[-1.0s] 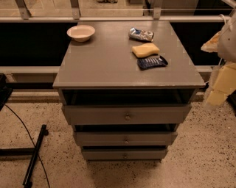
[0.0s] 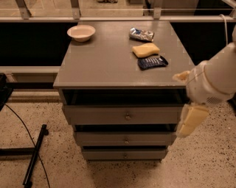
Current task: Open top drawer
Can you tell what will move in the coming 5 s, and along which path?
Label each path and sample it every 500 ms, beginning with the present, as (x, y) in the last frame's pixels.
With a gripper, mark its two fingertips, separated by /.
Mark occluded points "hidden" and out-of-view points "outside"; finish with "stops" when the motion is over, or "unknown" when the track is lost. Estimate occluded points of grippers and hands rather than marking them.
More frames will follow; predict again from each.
white robot gripper with yellow fingers: (173, 77)/(179, 136) (170, 80)/(177, 137) (168, 86)/(179, 142) (166, 95)/(182, 149) (161, 101)/(178, 152) (154, 104)/(170, 152) (145, 105)/(159, 149) (143, 100)/(155, 140) (143, 95)/(153, 134) (143, 100)/(150, 128) (144, 104)/(148, 124)

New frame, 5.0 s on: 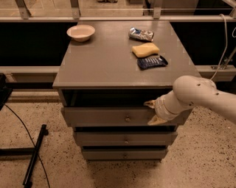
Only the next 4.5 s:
grey wooden top drawer: (127, 109) (127, 115) (128, 120) (128, 125) (129, 129) (129, 129) (129, 129) (129, 129) (129, 130) (129, 134)
white robot gripper with yellow fingers: (144, 104)/(148, 124) (148, 113)/(154, 134) (151, 114)/(161, 142) (153, 112)/(168, 148) (155, 109)/(176, 155) (149, 113)/(158, 130) (145, 119)/(148, 125) (142, 127)/(145, 129) (144, 135)/(147, 137) (150, 143)/(155, 146)

